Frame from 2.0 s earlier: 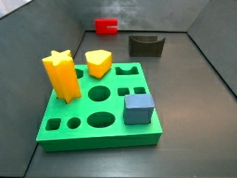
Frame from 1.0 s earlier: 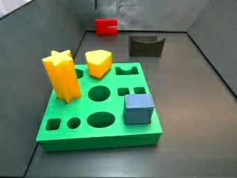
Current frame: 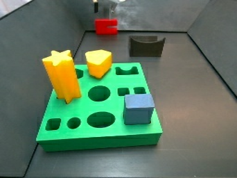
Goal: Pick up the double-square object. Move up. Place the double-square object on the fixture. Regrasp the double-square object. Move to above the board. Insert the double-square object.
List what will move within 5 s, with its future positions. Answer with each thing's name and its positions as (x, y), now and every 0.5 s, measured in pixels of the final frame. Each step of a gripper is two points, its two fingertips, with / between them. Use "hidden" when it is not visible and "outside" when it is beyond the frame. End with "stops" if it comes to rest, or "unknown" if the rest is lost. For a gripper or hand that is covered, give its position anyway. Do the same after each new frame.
red double-square object: (106, 27) (106, 27) (106, 27) (106, 27) (107, 27) (108, 27) (108, 26) (108, 17) (107, 8) (105, 2) (110, 0)
gripper: (111, 19)/(97, 13) (108, 22)/(97, 15) (105, 23)/(98, 16) (103, 31)/(98, 23) (101, 32)/(99, 28) (103, 32)/(101, 28) (103, 31)/(101, 28) (102, 21)/(100, 17) (102, 11)/(100, 8) outside outside

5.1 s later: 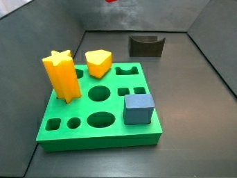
red double-square object: (111, 0) (120, 0) (130, 1) (141, 5) (147, 6) (148, 10) (147, 26) (147, 33) stops
gripper: outside outside outside (151, 4)/(139, 5) (158, 5)/(146, 6) (156, 9)/(145, 9) (154, 31)/(143, 31) (154, 34)/(144, 34) (159, 35)/(140, 34) (164, 22)/(140, 21) (168, 4)/(142, 3)

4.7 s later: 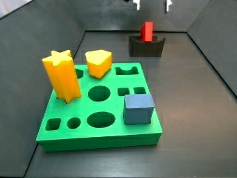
gripper: (166, 14)/(141, 13) (170, 1)/outside (170, 2)/outside (169, 2)/outside (167, 0)/outside outside outside outside outside stops

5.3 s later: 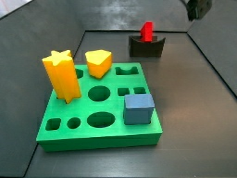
red double-square object: (147, 33) (147, 33) (147, 33) (147, 33) hidden (142, 21) (140, 6) (136, 0) hidden hidden hidden
gripper: outside (158, 17)/(134, 17) (156, 31)/(134, 32) (156, 39)/(135, 40) (148, 42)/(139, 42) (146, 29)/(136, 28) (147, 11)/(136, 10) outside outside outside outside

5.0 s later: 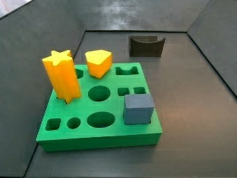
red double-square object: hidden hidden hidden (126, 1) (127, 8) (129, 19) (129, 29) (130, 39) (130, 48) (129, 55) (130, 61)
gripper: outside outside outside outside outside (132, 22)/(115, 16) (126, 38)/(114, 29) (120, 47)/(113, 37) (118, 56)/(115, 46) (116, 64)/(115, 53) (121, 70)/(119, 59)

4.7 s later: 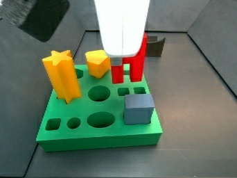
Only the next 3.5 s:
red double-square object: (128, 57) (132, 64) (134, 72) (131, 79) (131, 80) (131, 81) (133, 81) (136, 80)
gripper: (117, 66)/(115, 55) (124, 73)/(121, 62) (126, 81)/(123, 70) (119, 89)/(117, 77) (118, 90)/(117, 78) (120, 91)/(119, 79) (122, 91)/(120, 79) (127, 92)/(125, 81)

